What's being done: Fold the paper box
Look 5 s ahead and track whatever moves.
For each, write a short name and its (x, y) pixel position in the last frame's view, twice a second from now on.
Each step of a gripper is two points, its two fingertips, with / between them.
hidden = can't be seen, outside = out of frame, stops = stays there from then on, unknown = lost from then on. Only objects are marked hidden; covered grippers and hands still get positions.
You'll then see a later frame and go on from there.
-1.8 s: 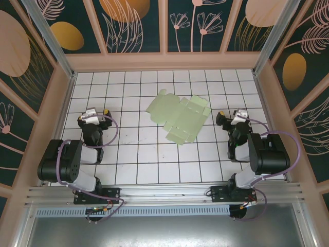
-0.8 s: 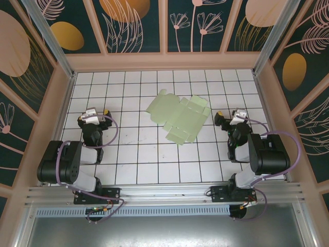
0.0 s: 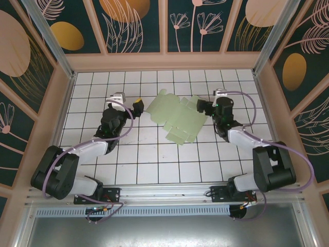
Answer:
light green paper box blank: (179, 115) (179, 115) (171, 118) (163, 118) (161, 117) (162, 117) (164, 117) (164, 121) (164, 127) (163, 129) (166, 127)
robot's left gripper: (122, 98)/(139, 99) (120, 101)/(137, 100) (119, 102)/(136, 101) (117, 108)/(133, 104) (138, 101)/(149, 97) (151, 108)/(158, 107) (153, 107)/(160, 107) (152, 111)/(159, 110) (145, 121)/(155, 118) (146, 100)/(155, 98) (140, 118)/(149, 116)
robot's right gripper: (202, 100)/(219, 101) (187, 118)/(202, 118) (177, 128)/(191, 128) (160, 132)/(175, 127) (181, 116)/(197, 117) (197, 114)/(209, 118) (195, 113)/(201, 117) (191, 111)/(193, 112) (187, 100)/(191, 102) (176, 119)/(184, 119) (174, 129)/(181, 130)

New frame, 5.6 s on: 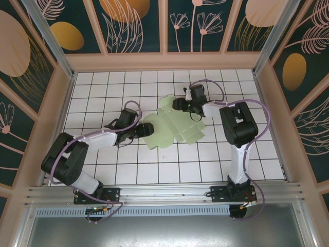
light green paper box blank: (172, 124) (170, 124) (172, 126) (177, 126) (178, 124) (177, 124) (175, 123) (174, 124) (174, 128) (167, 128) (164, 128)
robot's left gripper: (142, 132)/(152, 129) (161, 98)/(170, 97) (165, 106)/(173, 104) (153, 125)/(162, 123) (159, 103)/(169, 101) (168, 109)/(175, 108) (153, 125)/(161, 122) (154, 120)/(162, 118) (156, 116)/(164, 113) (163, 101)/(172, 99) (151, 102)/(161, 100)
robot's right gripper: (174, 104)/(182, 106) (178, 123)/(187, 124) (185, 131)/(193, 133) (189, 109)/(197, 111) (191, 103)/(201, 104) (186, 136)/(195, 138) (188, 113)/(196, 115) (188, 111)/(196, 113) (192, 123)/(200, 125) (176, 136)/(184, 136) (177, 112)/(185, 113)

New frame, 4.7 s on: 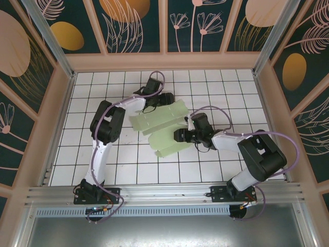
light green paper box blank: (164, 128) (164, 128) (161, 125) (156, 122) (152, 121) (153, 121) (153, 120) (154, 120) (157, 119) stops
robot's left gripper: (162, 102)/(171, 100) (147, 113)/(156, 111) (143, 120)/(150, 117) (149, 104)/(158, 103) (143, 103)/(157, 100) (145, 127)/(148, 125) (145, 126)/(149, 125) (139, 117)/(152, 112) (141, 99)/(155, 93) (143, 98)/(158, 92) (153, 88)/(165, 85)
robot's right gripper: (175, 135)/(184, 135) (172, 105)/(181, 105) (175, 106)/(183, 107) (175, 129)/(183, 129) (178, 118)/(187, 119) (174, 103)/(182, 104) (174, 109)/(174, 109) (178, 106)/(178, 106) (181, 106)/(181, 106) (181, 108)/(181, 108) (177, 108)/(177, 108)

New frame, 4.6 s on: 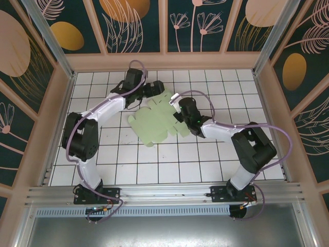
light green paper box blank: (160, 119) (159, 121) (157, 123) (156, 125) (156, 124) (156, 123) (157, 124) (158, 124) stops
robot's left gripper: (147, 92)/(161, 88) (155, 88)/(166, 86) (158, 93)/(165, 92) (161, 101)/(167, 99) (165, 100)/(169, 99) (166, 100)/(168, 99) (164, 101)/(170, 99) (144, 100)/(158, 96) (135, 108)/(147, 105) (142, 113)/(150, 110) (145, 115)/(152, 112)
robot's right gripper: (180, 105)/(180, 105) (177, 108)/(177, 108) (177, 110)/(177, 110) stops

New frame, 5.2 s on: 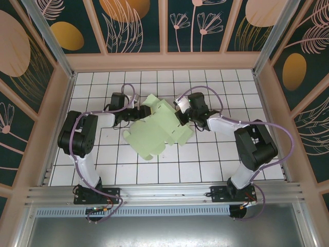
robot's left gripper: (145, 115)/(152, 112) (151, 119)/(158, 117) (152, 122)/(158, 120) (151, 117)/(157, 115) (152, 121)/(157, 120) (151, 121)/(156, 119) (146, 109)/(155, 108) (146, 114)/(155, 112) (146, 113)/(155, 112) (145, 113)/(155, 112) (131, 104)/(146, 101)
robot's right gripper: (177, 113)/(177, 113) (177, 114)/(177, 114) (177, 114)/(177, 114) (175, 114)/(175, 114) (175, 114)/(175, 114) (176, 114)/(176, 114) (176, 114)/(176, 114) (176, 118)/(178, 116) (176, 121)/(179, 118) (177, 120)/(178, 120) (178, 114)/(179, 114)

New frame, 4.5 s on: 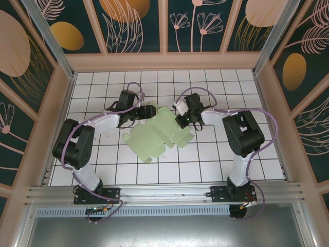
robot's left gripper: (145, 113)/(155, 112) (131, 104)/(145, 101) (120, 102)/(132, 97) (131, 104)/(141, 103) (140, 106)/(146, 106) (143, 107)/(148, 108) (127, 90)/(134, 90) (133, 100)/(139, 100) (139, 108)/(144, 107) (143, 110)/(147, 110) (143, 109)/(148, 110)
robot's right gripper: (178, 120)/(178, 120) (178, 114)/(179, 114) (176, 113)/(176, 113) (174, 114)/(174, 114) (174, 114)/(174, 114) (174, 113)/(174, 113) stops

